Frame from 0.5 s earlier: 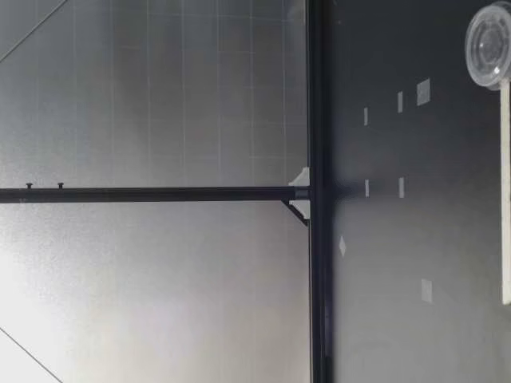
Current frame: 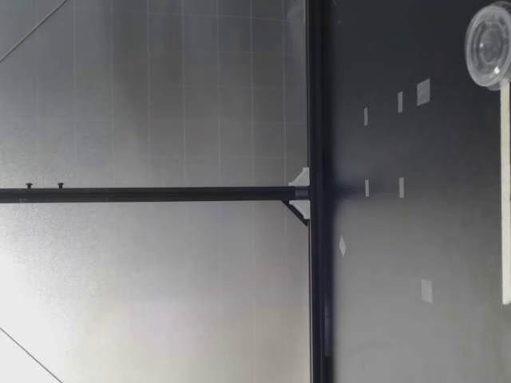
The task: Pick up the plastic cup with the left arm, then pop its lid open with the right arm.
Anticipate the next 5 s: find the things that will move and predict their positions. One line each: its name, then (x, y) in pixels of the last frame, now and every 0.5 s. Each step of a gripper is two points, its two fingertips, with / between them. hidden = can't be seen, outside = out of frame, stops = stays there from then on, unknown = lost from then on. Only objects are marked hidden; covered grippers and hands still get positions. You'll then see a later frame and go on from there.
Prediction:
clear plastic cup: (493, 46) (493, 46) (493, 46) (493, 46) (493, 46) (493, 46) (493, 46) (493, 47) (499, 45) (497, 46) (261, 116)
clear plastic lid: (489, 45) (489, 45) (489, 45) (489, 45) (489, 45) (489, 45) (489, 44) (486, 38) (495, 28) (494, 29) (245, 107)
left gripper: outside outside (322, 260)/(303, 255) (410, 197)/(389, 195) (461, 143)/(437, 148) (509, 89)/(485, 101) (509, 67)/(488, 89) (509, 58)/(494, 81) (509, 50)/(488, 67) (509, 52)/(487, 67) (276, 127)/(263, 136)
right gripper: outside outside outside (408, 13)/(423, 5) (431, 20)/(444, 9) (454, 26)/(466, 14) (468, 22)/(484, 10) (489, 15)/(502, 6) (485, 14)/(499, 7) (464, 11)/(480, 5) outside

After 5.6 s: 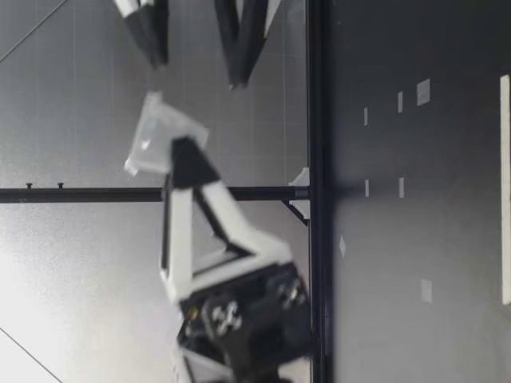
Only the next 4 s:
clear plastic cup: (169, 139) (174, 134) (178, 129) (183, 126) (191, 131) stops
left gripper: (184, 138)/(177, 149) (188, 133)/(183, 144) (193, 128)/(188, 138) (198, 126)/(195, 135) (206, 131)/(203, 140) stops
right gripper: (160, 65)/(238, 87) (130, 49)/(184, 63) (100, 32)/(130, 39) (85, 19)/(96, 21) (118, 22)/(131, 24) (123, 21)/(136, 22) (127, 20)/(140, 21) (130, 19)/(143, 20) (132, 18)/(145, 19)

